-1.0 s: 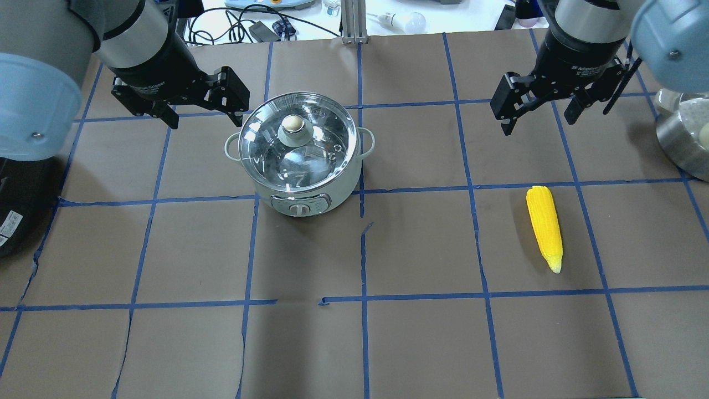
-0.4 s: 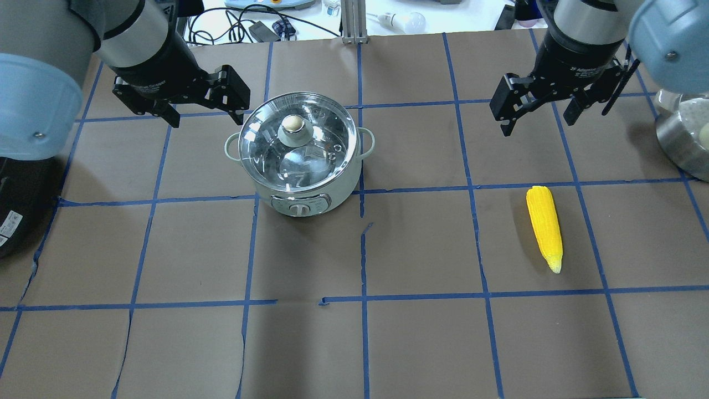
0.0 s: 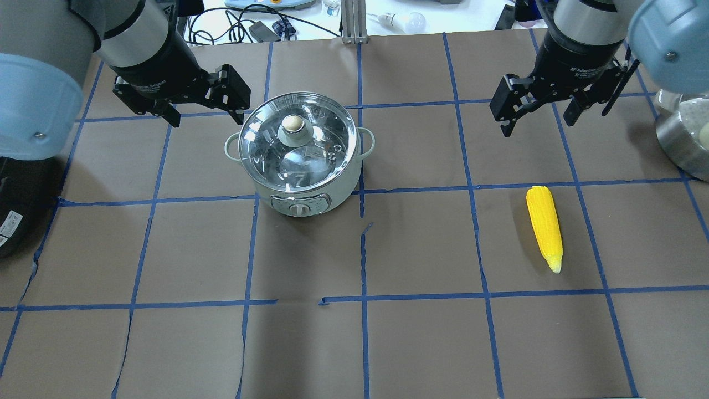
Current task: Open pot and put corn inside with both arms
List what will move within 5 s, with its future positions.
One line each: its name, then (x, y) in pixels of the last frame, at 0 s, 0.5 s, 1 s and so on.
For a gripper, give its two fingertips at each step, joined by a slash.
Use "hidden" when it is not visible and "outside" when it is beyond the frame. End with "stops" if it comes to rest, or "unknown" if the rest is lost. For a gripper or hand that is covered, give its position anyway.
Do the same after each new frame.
robot's left gripper: (182, 123)/(240, 120) (182, 122)/(239, 119) (182, 123)/(240, 119) (182, 123)/(240, 120) (182, 122)/(240, 119) (182, 122)/(240, 119) (182, 122)/(240, 119) (193, 121)/(248, 116) (247, 113)/(293, 106) (271, 120)/(314, 113) (282, 128)/(307, 125)
robot's right gripper: (506, 132)/(564, 123) (505, 133)/(562, 124) (506, 133)/(563, 124) (507, 134)/(565, 124) (509, 136)/(566, 127) (532, 129)/(589, 121) (556, 151)/(607, 145) (544, 181)/(590, 176) (531, 203)/(574, 200) (524, 212)/(565, 210) (524, 216)/(560, 214)

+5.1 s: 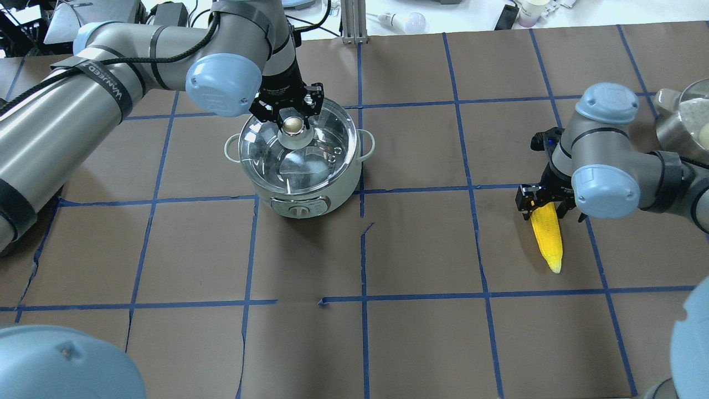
glass pot lid: (298, 142) (286, 129) (232, 104) (206, 134) (181, 164) (156, 193) stops
yellow corn cob: (545, 227) (547, 219) (534, 183) (460, 165) (385, 147) (314, 130) (309, 143) (304, 154) stops
robot's left gripper: (284, 129)/(306, 126) (279, 106)/(302, 103) (212, 85)/(235, 83) (142, 115)/(163, 114) (136, 162)/(156, 160) (142, 180)/(161, 179) (141, 179)/(162, 178) (119, 158)/(158, 156) (121, 121)/(168, 120) (166, 124)/(222, 117) (163, 132)/(223, 125)
robot's right gripper: (525, 216)/(558, 215) (533, 209)/(553, 208) (521, 164)/(542, 165) (454, 112)/(473, 112) (350, 105)/(367, 103) (304, 117)/(320, 115) (292, 130)/(309, 128) (282, 124)/(323, 117) (329, 88)/(374, 84) (444, 83)/(494, 84) (507, 118)/(563, 120)

